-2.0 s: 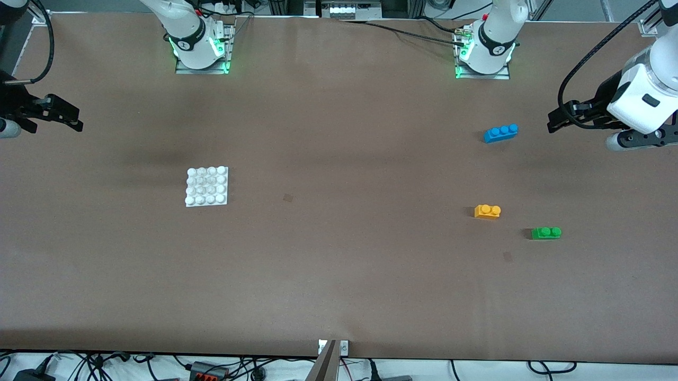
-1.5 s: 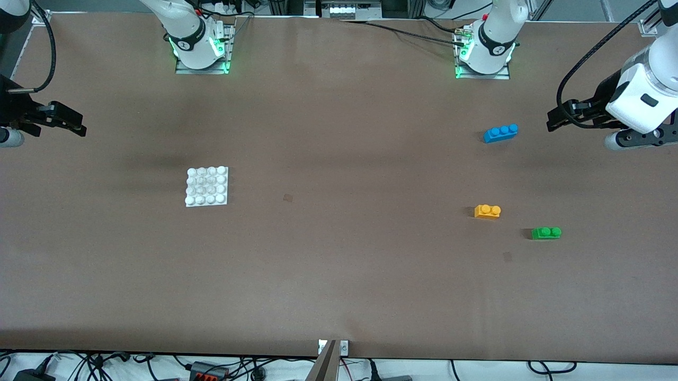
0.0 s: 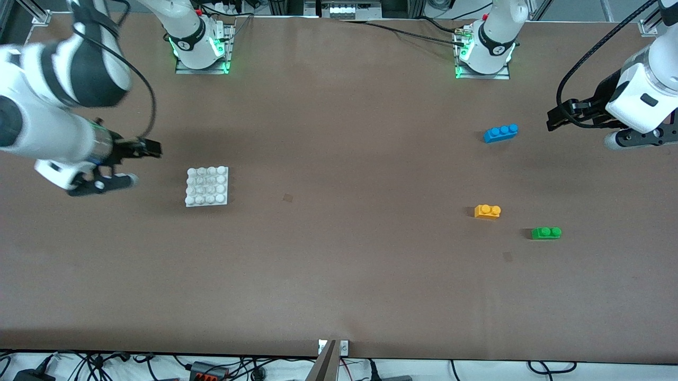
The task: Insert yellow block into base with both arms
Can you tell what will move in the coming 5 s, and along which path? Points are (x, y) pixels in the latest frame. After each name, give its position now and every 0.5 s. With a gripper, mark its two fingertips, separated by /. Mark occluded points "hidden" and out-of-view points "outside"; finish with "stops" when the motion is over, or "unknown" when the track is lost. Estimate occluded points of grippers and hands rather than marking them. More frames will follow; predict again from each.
white studded base: (207, 186) (207, 186) (207, 186) (207, 186) (210, 185) (212, 185) (214, 185) (254, 182) (308, 181) (343, 183) (351, 184)
robot's left gripper: (549, 127)/(591, 122) (549, 127)/(591, 122) (551, 127)/(592, 121) (545, 129)/(586, 123) (525, 157)/(561, 157) (497, 195)/(529, 194) (481, 197)/(512, 197) (475, 199)/(504, 198) (475, 204)/(503, 204) (477, 208)/(505, 208) (475, 210)/(502, 210)
robot's right gripper: (121, 161)/(157, 155) (157, 185)/(187, 183) (168, 191)/(195, 190) (186, 191)/(210, 189) (188, 191)/(212, 188) (193, 192)/(208, 190) (195, 192)/(211, 190) (232, 186)/(248, 185) (290, 182)/(306, 184) (327, 185)/(344, 188) (330, 186)/(353, 189)

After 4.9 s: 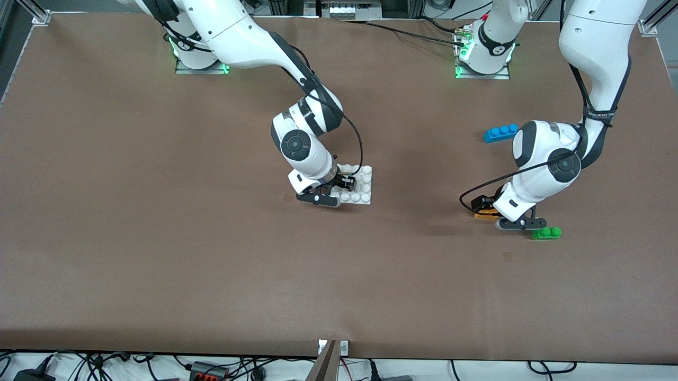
yellow block: (487, 212) (487, 212) (487, 212) (487, 212) (487, 212) (487, 212) (475, 208) (460, 204) (445, 200) hidden hidden
robot's left gripper: (475, 210)/(503, 210) (475, 210)/(502, 210) (474, 212)/(501, 212) (474, 211)/(501, 212) (473, 210)/(500, 212) (474, 211)/(499, 213) (476, 212)/(496, 213) (476, 213)/(495, 214) (443, 202)/(463, 201) (397, 187)/(417, 187) (363, 177)/(383, 176)
robot's right gripper: (331, 185)/(349, 188) (319, 186)/(347, 190) (248, 196)/(280, 198) (139, 197)/(176, 192) (78, 169)/(116, 161) (37, 142)/(78, 136) (37, 129)/(79, 130) (38, 124)/(79, 126) (37, 124)/(78, 126) (40, 122)/(80, 124) (44, 120)/(83, 122)

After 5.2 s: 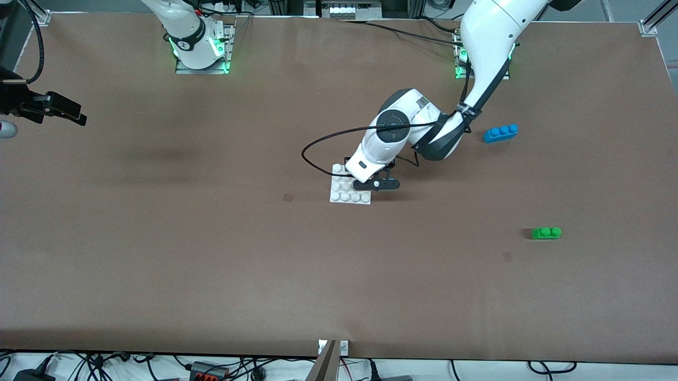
robot's left gripper: (353, 172)/(373, 171) (349, 176)/(369, 176) (345, 177)/(365, 177) (343, 175)/(362, 175) (343, 175)/(363, 175) (342, 175)/(362, 176) (342, 175)/(362, 176) (340, 172)/(367, 173) (351, 180)/(380, 180) (380, 185)/(411, 186) (432, 185)/(465, 190)

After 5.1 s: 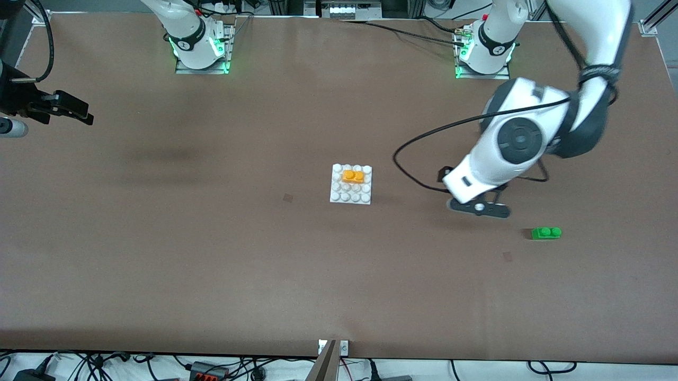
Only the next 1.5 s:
robot's left gripper: (449, 182)/(484, 187) (512, 155)/(552, 154) (551, 146)/(592, 142) (546, 144)/(586, 142)

